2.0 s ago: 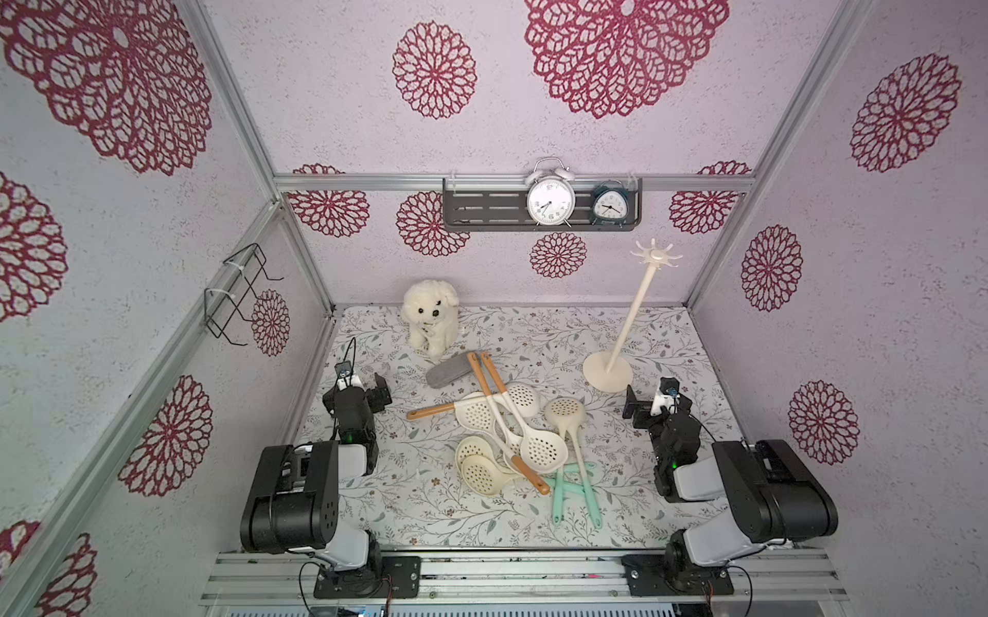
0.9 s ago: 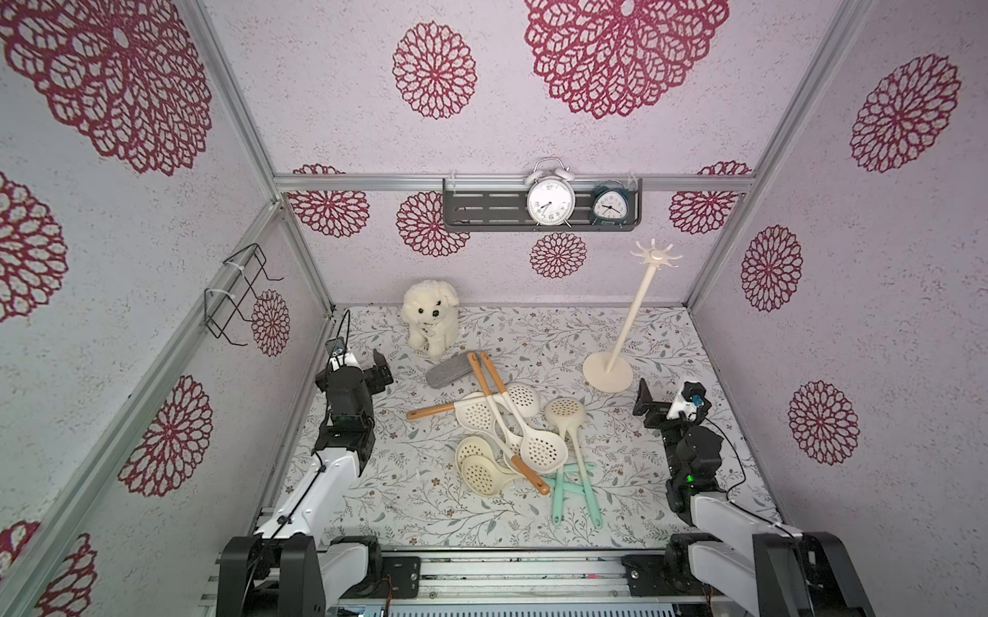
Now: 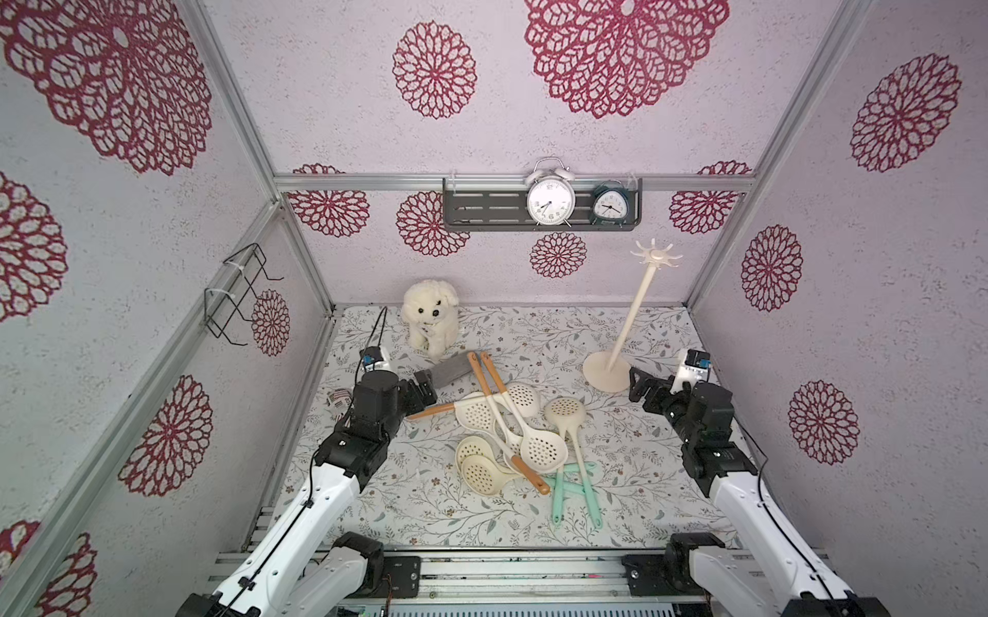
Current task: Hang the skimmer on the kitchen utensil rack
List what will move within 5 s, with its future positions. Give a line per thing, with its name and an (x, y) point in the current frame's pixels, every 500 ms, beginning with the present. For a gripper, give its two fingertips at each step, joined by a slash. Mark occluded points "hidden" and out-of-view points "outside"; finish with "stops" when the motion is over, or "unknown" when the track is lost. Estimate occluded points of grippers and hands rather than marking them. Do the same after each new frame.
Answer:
cream utensil rack: (628, 322) (628, 322) (628, 322) (624, 321) (601, 326) (567, 338) (533, 352) (534, 350) stops
cream skimmer with mint handle: (562, 453) (562, 453) (562, 453) (562, 453) (562, 453) (556, 466) (551, 472) (551, 472) (551, 472) (551, 472) (560, 464)
white skimmer with wooden handle: (520, 418) (520, 418) (520, 418) (520, 418) (520, 418) (514, 420) (497, 433) stops
white skimmer with wooden handle: (503, 420) (503, 420) (503, 420) (503, 420) (503, 420) (500, 423) (488, 437) stops
white skimmer with wooden handle: (477, 403) (477, 403) (477, 403) (477, 403) (477, 403) (469, 406) (445, 415) stops
robot's left gripper: (391, 386)/(429, 373) (449, 386)/(486, 383) (480, 378)/(515, 378) (487, 379)/(520, 379) (479, 385)/(514, 385) (458, 392)/(496, 392) (441, 410)/(480, 409) (452, 423)/(487, 424) (484, 435)/(514, 437) (505, 424)/(533, 428) (509, 425)/(536, 430)
robot's right gripper: (632, 370)/(669, 378) (622, 359)/(653, 364) (612, 344)/(633, 347) (606, 341)/(617, 341) (583, 348)/(593, 346) (549, 364)/(557, 362) (517, 381)/(529, 376) (549, 396)/(575, 394) (556, 449)/(573, 450) (565, 476)/(578, 476) (570, 468)/(575, 467)

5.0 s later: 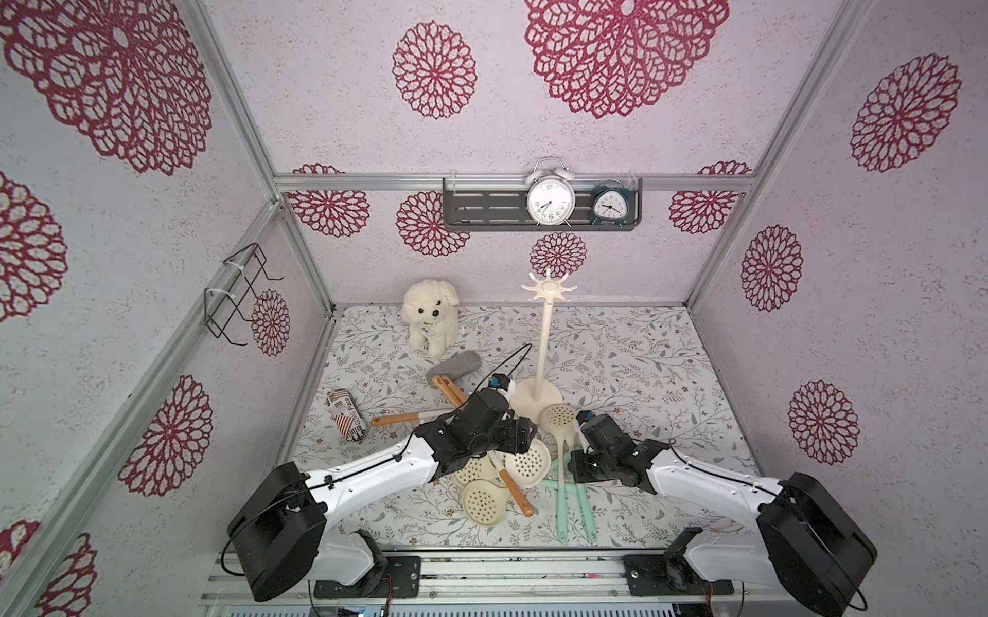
cream skimmer with mint handle: (573, 464) (611, 437) (642, 435) (645, 416) (647, 397) (647, 384) (645, 383) (638, 380) (592, 365) (574, 376) (567, 384)
cream skimmer with mint handle: (560, 464) (601, 430) (625, 424) (625, 402) (625, 379) (620, 371) (613, 379) stops
robot's left gripper: (509, 425)/(536, 430) (517, 402)/(546, 408) (541, 412)/(569, 421) (563, 420)/(588, 429) (586, 426)/(612, 439) (601, 426)/(626, 438) (609, 426)/(625, 433) (606, 428)/(611, 431) (558, 409)/(563, 410) (540, 422)/(545, 423) (532, 426)/(536, 427)
robot's right gripper: (570, 468)/(575, 467) (609, 437)/(614, 439) (642, 433)/(648, 435) (668, 417)/(672, 421) (643, 389)/(645, 392) (637, 384)/(638, 387) (637, 379)/(637, 383) (636, 373)/(640, 388) (644, 372)/(670, 379) (586, 388)/(617, 364) (571, 403)/(590, 372)

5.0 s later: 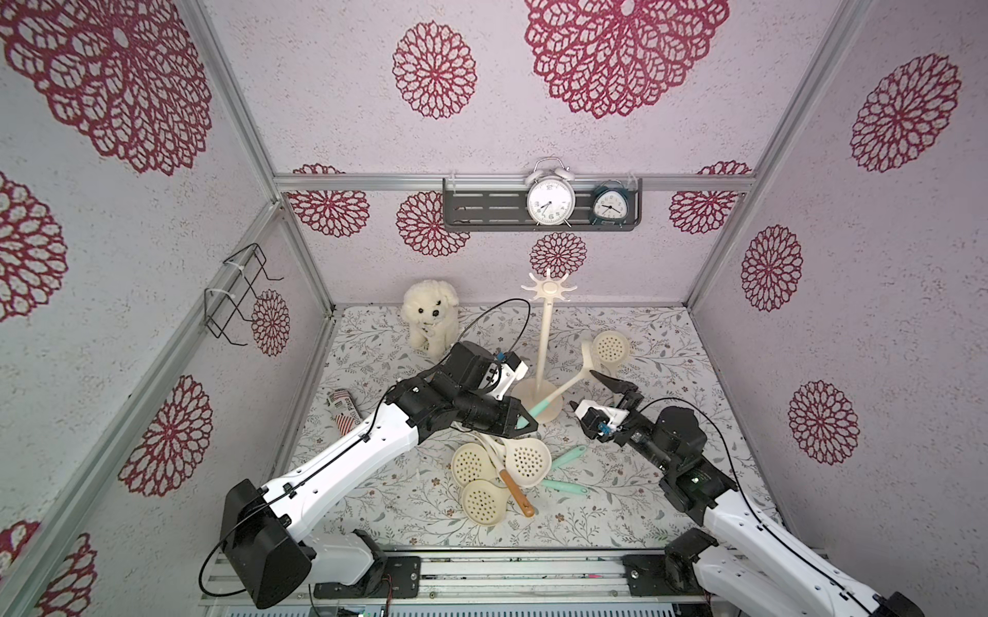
cream skimmer with mint handle: (567, 384) (571, 387) (576, 397) (569, 411) (563, 407) (548, 416) (542, 421) (542, 421) (543, 419) (536, 414) (537, 413)
robot's left gripper: (532, 426)/(536, 427) (533, 428)/(537, 429) (533, 419)/(538, 420) (490, 377)/(522, 394) (490, 351)/(521, 366) (525, 334)/(545, 350) (539, 334)/(546, 341) (541, 336)/(546, 341) (538, 334)/(542, 336) (518, 335)/(525, 337) (519, 337)/(526, 338)
robot's right gripper: (571, 403)/(590, 372) (561, 391)/(569, 375) (563, 390)/(564, 387) (565, 404)/(567, 401) (556, 403)/(557, 400) (539, 415)/(538, 412) (533, 421)/(532, 418) (533, 422)/(532, 419) (533, 417)/(533, 397) (530, 390)/(544, 370) (509, 379)/(525, 360)

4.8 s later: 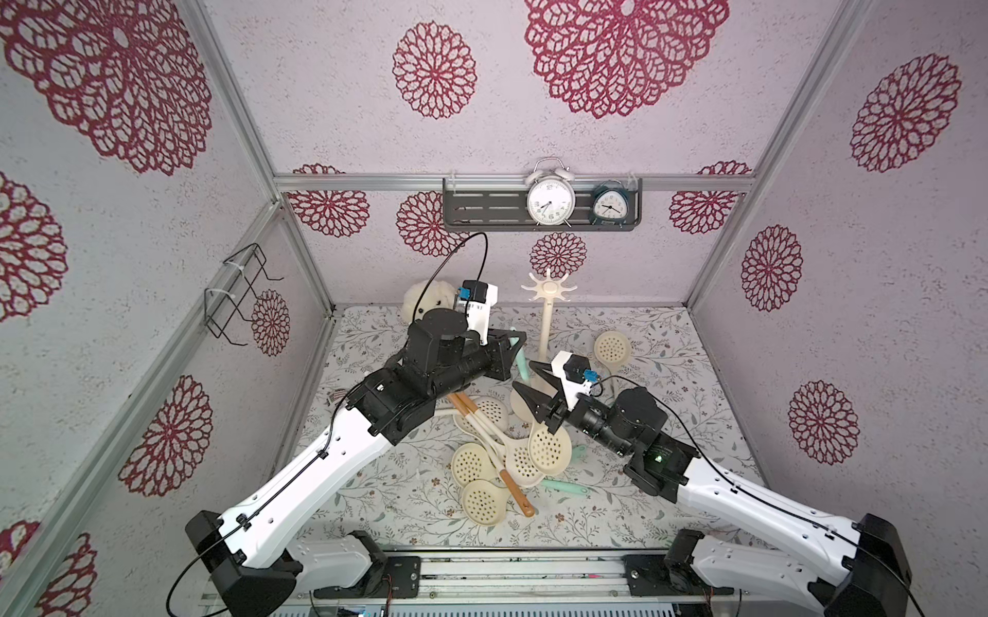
cream skimmer with mint handle: (537, 413) (537, 413) (540, 410) (556, 406) (603, 397) (602, 381) (596, 383) (593, 383) (584, 379) (568, 366) (553, 352)
robot's left gripper: (519, 336)/(525, 337) (519, 339)/(525, 340) (517, 338)/(524, 339) (498, 333)/(537, 341) (477, 311)/(521, 315) (477, 278)/(517, 277) (499, 286)/(529, 287) (510, 293)/(535, 293) (512, 299)/(540, 301) (487, 317)/(523, 325) (509, 335)/(535, 344)
robot's right gripper: (513, 383)/(529, 364) (508, 373)/(522, 357) (512, 367)/(522, 358) (528, 379)/(534, 373) (595, 354)/(601, 350) (582, 331)/(588, 327) (576, 335)/(582, 331) (570, 336)/(577, 332) (565, 336)/(572, 332) (563, 348)/(579, 340) (586, 389)/(597, 385)

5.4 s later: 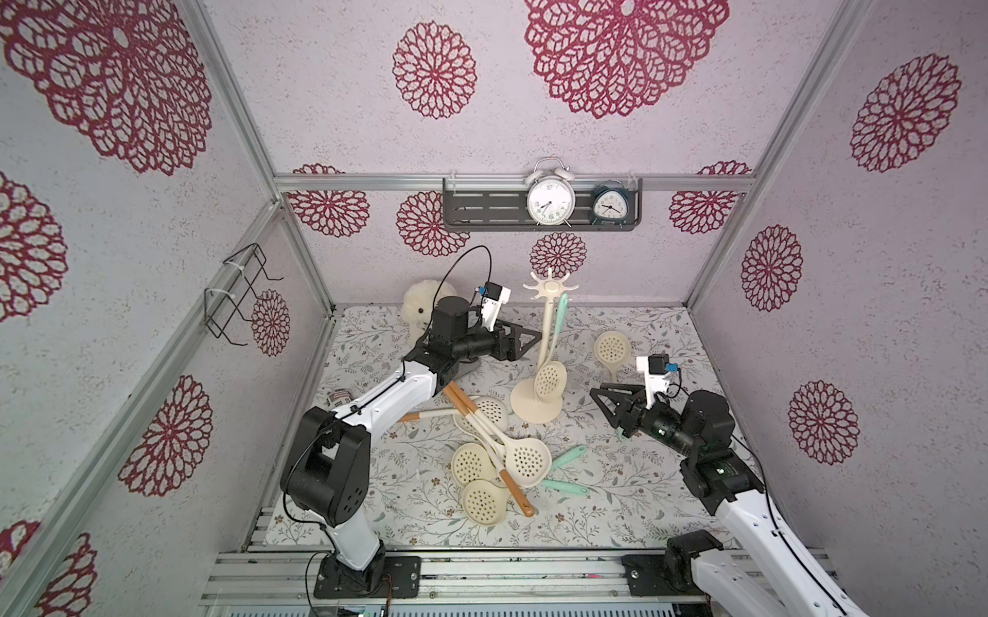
cream utensil rack: (542, 349) (543, 348) (543, 346) (544, 343) (536, 334) (528, 329) stops
cream skimmer with mint handle: (553, 352) (555, 350) (556, 345) (559, 336) (551, 323) (550, 319) (544, 324) stops
cream skimmer with mint handle: (616, 379) (616, 379) (616, 379) (616, 379) (616, 379) (616, 379) (616, 379) (616, 379) (631, 384) (656, 390) (655, 396)
robot's left gripper: (522, 328)/(540, 336) (536, 336)/(548, 341) (548, 338)/(555, 342) (548, 332)/(555, 336) (537, 320)/(546, 323) (517, 313)/(541, 318) (501, 337)/(538, 344) (482, 357)/(522, 363) (474, 367)/(514, 373) (536, 394)/(570, 412) (584, 405)/(614, 429)
robot's right gripper: (591, 391)/(601, 386) (593, 394)/(603, 389) (594, 395)/(603, 390) (594, 401)/(603, 397) (609, 404)/(627, 403) (623, 402)/(644, 408) (623, 394)/(644, 399) (611, 391)/(628, 393) (621, 397)/(625, 398) (641, 396)/(643, 398) (642, 403)/(642, 406)

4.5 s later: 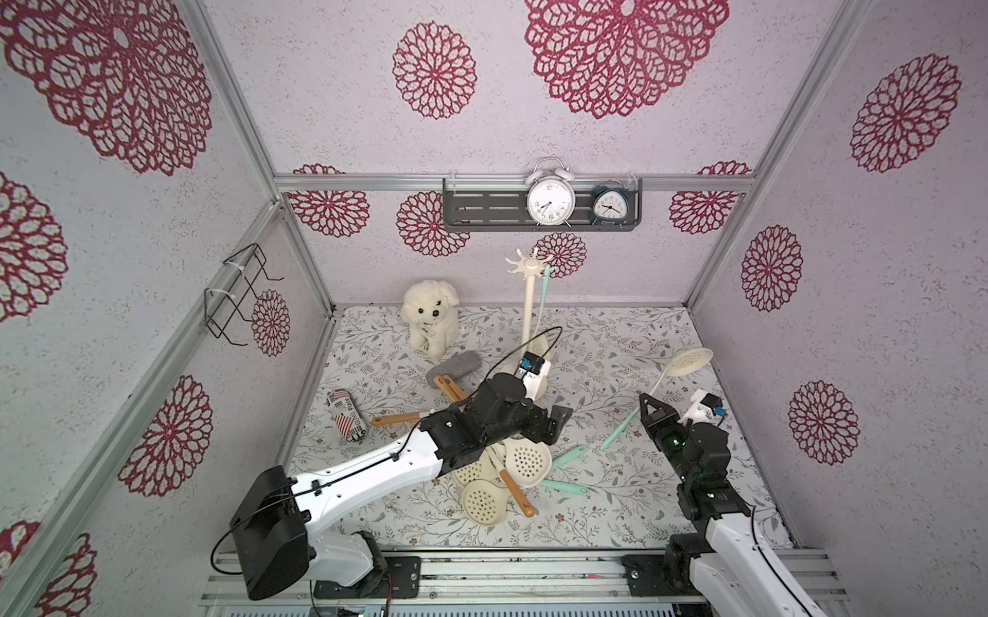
cream skimmer with mint handle: (656, 390) (655, 396) (655, 401) (631, 397) (602, 391) (572, 384) (567, 396) (571, 415) (576, 418) (581, 411) (586, 404)
robot's left gripper: (536, 394)/(570, 412) (584, 405)/(614, 429) (602, 431)/(614, 443) (605, 434)/(610, 438) (554, 406)/(559, 409) (521, 411)/(526, 414) (514, 425)/(519, 427) (512, 418)/(517, 421) (485, 384)/(514, 400) (481, 378)/(512, 388) (485, 365)/(515, 372)
robot's right gripper: (641, 396)/(643, 398) (642, 403)/(642, 406) (640, 405)/(639, 408) (641, 402)/(640, 411) (628, 396)/(651, 395) (561, 406)/(583, 375) (543, 418)/(554, 386) (542, 414)/(544, 408) (553, 423)/(557, 418) (572, 433)/(577, 432) (576, 407)/(581, 406)

